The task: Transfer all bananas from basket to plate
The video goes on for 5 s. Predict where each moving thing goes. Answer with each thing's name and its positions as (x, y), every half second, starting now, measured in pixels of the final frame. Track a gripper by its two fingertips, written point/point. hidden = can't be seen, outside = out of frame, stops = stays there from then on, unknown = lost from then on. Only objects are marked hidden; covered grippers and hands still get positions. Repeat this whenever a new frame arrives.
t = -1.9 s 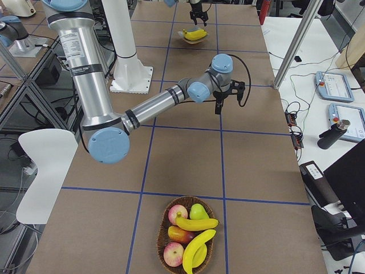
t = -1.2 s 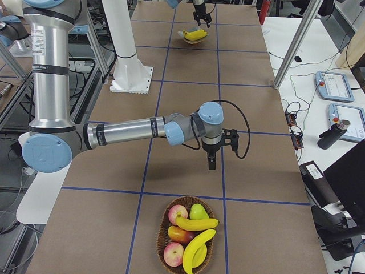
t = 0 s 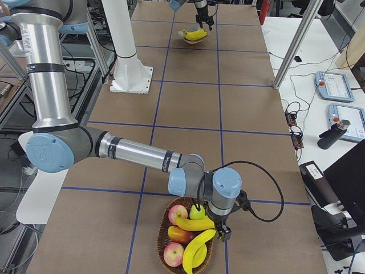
long yellow banana: (195, 247) (195, 247) (195, 247) (195, 247) (195, 247) (195, 247) (195, 247) (195, 248) (195, 248) (196, 248) (200, 240)
robot's right gripper: (207, 214)/(219, 235) (199, 224)/(209, 246) (196, 226)/(205, 246) (194, 227)/(205, 246) (191, 231)/(202, 249) (196, 232)/(206, 249) (198, 233)/(207, 249) (196, 234)/(206, 249) (198, 237)/(204, 246) (200, 233)/(205, 241) (206, 228)/(211, 236)

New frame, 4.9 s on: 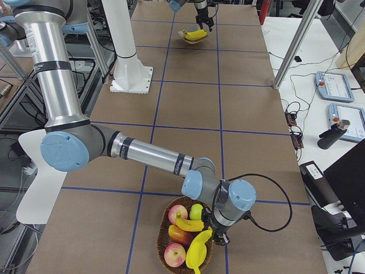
long yellow banana: (198, 246) (215, 202) (229, 159) (223, 129) (217, 98) (211, 75) (206, 66) (202, 59) (201, 57) stops
robot's left gripper: (202, 28)/(210, 31) (202, 29)/(211, 31) (203, 31)/(211, 33) (200, 38)/(208, 40) (193, 47)/(199, 48) (188, 49)/(193, 48) (188, 49)/(192, 47) (188, 52)/(192, 49) stops
robot's right gripper: (205, 229)/(210, 238) (226, 198)/(231, 206) (236, 148)/(239, 156) (230, 106)/(231, 112) (223, 86)/(223, 91) (216, 69)/(215, 74) (211, 61)/(209, 65) (206, 56)/(205, 60) (204, 53)/(202, 58) (202, 51)/(200, 56) (200, 50)/(199, 55)

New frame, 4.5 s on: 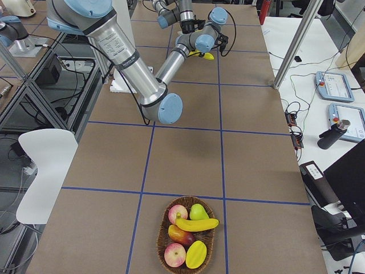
long yellow banana: (200, 54) (199, 55) (199, 55) (198, 56) (198, 55) (199, 47) (201, 38) (201, 31) (201, 27) stops
robot's left gripper: (189, 54)/(193, 51) (189, 54)/(193, 52) (190, 55)/(192, 54) (190, 55)/(191, 54) (190, 55)/(192, 54) (191, 47)/(193, 46) (199, 38)/(202, 36) (198, 31)/(202, 30) (197, 26)/(201, 25) (198, 27)/(201, 26) (198, 30)/(202, 29)
robot's right gripper: (201, 51)/(200, 56) (200, 50)/(199, 55) (200, 50)/(198, 55) (201, 48)/(198, 57) (204, 46)/(200, 59) (213, 52)/(208, 65) (219, 61)/(215, 74) (220, 65)/(217, 79) stops

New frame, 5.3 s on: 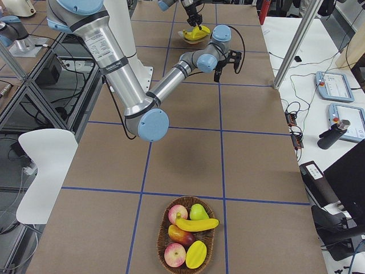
robot's left gripper: (197, 30)/(200, 29) (196, 27)/(199, 26) (196, 26)/(199, 25) (195, 26)/(199, 25) (195, 25)/(198, 24) (195, 25)/(199, 24) (192, 24)/(201, 22) (193, 23)/(201, 20) (196, 24)/(205, 21) (202, 28)/(212, 26) (203, 33)/(213, 31)
robot's right gripper: (220, 68)/(217, 81) (220, 68)/(217, 81) (219, 68)/(216, 81) (219, 68)/(216, 81) (219, 68)/(216, 81) (219, 68)/(216, 81) (219, 68)/(215, 81) (218, 69)/(215, 82) (217, 71)/(214, 84) (218, 86)/(216, 99) (215, 122)/(216, 137)

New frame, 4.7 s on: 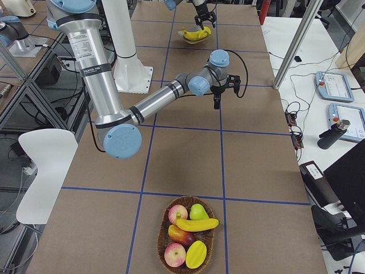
robot's left gripper: (203, 29)/(214, 27) (202, 34)/(213, 33) (202, 35)/(213, 33) (202, 35)/(213, 34) stops
robot's right gripper: (217, 95)/(216, 108) (214, 135)/(216, 150) (213, 174)/(216, 191) (204, 198)/(208, 217) (194, 210)/(198, 229) (186, 214)/(191, 234) (189, 216)/(193, 235) (188, 218)/(192, 236) (187, 219)/(190, 237) (186, 222)/(189, 236) (189, 222)/(191, 232)

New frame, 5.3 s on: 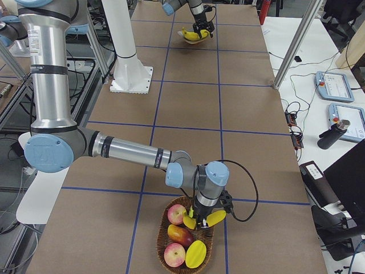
deep yellow banana: (204, 220) (224, 174) (240, 128) (231, 93) (220, 74) hidden hidden hidden hidden hidden hidden
robot's left gripper: (201, 37)/(211, 37) (201, 37)/(211, 37) (202, 38)/(211, 38) (204, 42)/(213, 41) (202, 46)/(209, 43) (201, 51)/(207, 48) (198, 54)/(203, 51) (197, 56)/(202, 53) (197, 57)/(202, 55) (197, 58)/(202, 56) (198, 59)/(201, 57)
robot's right gripper: (195, 219)/(197, 229) (225, 184)/(229, 192) (233, 130)/(237, 137) (223, 93)/(225, 100) (212, 76)/(214, 82) (199, 63)/(200, 70) (191, 60)/(193, 66) (188, 57)/(190, 64) (186, 55)/(188, 62) stops

